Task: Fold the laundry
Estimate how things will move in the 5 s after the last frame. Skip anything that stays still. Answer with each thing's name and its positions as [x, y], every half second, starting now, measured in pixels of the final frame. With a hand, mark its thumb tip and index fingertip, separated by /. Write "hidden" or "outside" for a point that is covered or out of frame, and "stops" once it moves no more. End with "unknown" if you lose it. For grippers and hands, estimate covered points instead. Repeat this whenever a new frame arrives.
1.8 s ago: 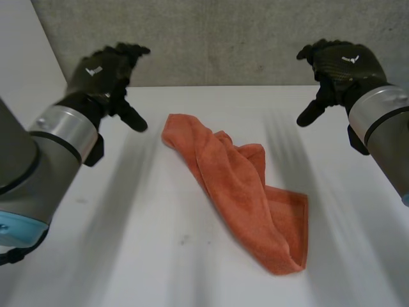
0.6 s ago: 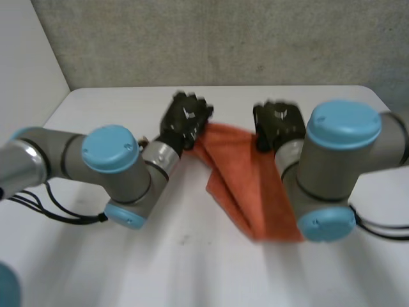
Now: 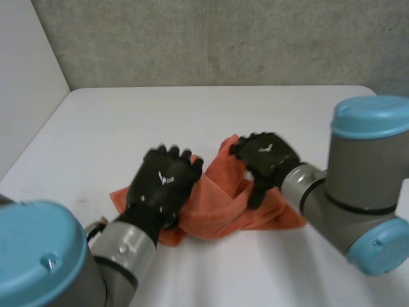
orange towel: [214, 201] [213, 207] [213, 210] [211, 205] [207, 121] [208, 91] [218, 156] [218, 156] [217, 157] stops
left hand: [174, 222]/[200, 162] [186, 178]/[208, 132] [187, 188]/[204, 159] [173, 180]/[187, 156] [136, 122]/[147, 90] [116, 115]/[124, 77] [123, 182]/[134, 147] [122, 186]/[133, 151] [120, 191]/[131, 156] [110, 197]/[125, 158] [98, 206]/[113, 172]
right hand: [252, 205]/[232, 151] [288, 207]/[276, 155] [300, 218]/[286, 167] [280, 199]/[270, 173] [284, 126]/[276, 101] [288, 111]/[277, 80] [283, 177]/[267, 141] [295, 155]/[266, 127] [313, 155]/[294, 135] [332, 164]/[323, 146] [337, 172]/[330, 156]

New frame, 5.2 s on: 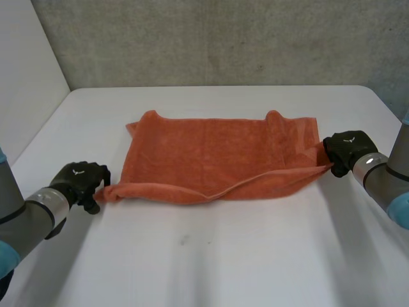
orange towel: [217, 159] [217, 159] [210, 111] [226, 147] [217, 139] [215, 143] [218, 156] [221, 169] [224, 174] stops
left hand: [95, 210]/[107, 181] [102, 193]/[112, 173] [23, 74]/[31, 46] [93, 109]/[103, 88] [104, 137]/[111, 115] [107, 149]/[113, 128] [104, 152]/[112, 130] [101, 155]/[111, 132] [106, 160]/[123, 118] [115, 177]/[130, 119] [116, 187]/[128, 127]
right hand: [337, 173]/[330, 157] [340, 168]/[332, 150] [408, 83]/[408, 54] [355, 106]/[343, 88] [333, 136]/[322, 116] [327, 149]/[315, 128] [331, 149]/[319, 130] [335, 150]/[323, 132] [337, 134]/[329, 92] [352, 177]/[341, 134] [360, 196]/[350, 174]

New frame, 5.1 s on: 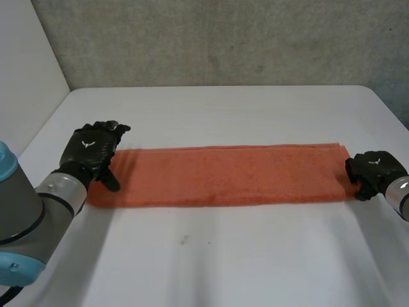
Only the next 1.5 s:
orange towel: [225, 176] [230, 177] [241, 178] [248, 178]
right hand: [360, 196]/[351, 178] [374, 198]/[366, 176] [388, 191]/[381, 173] [396, 187]/[390, 171]

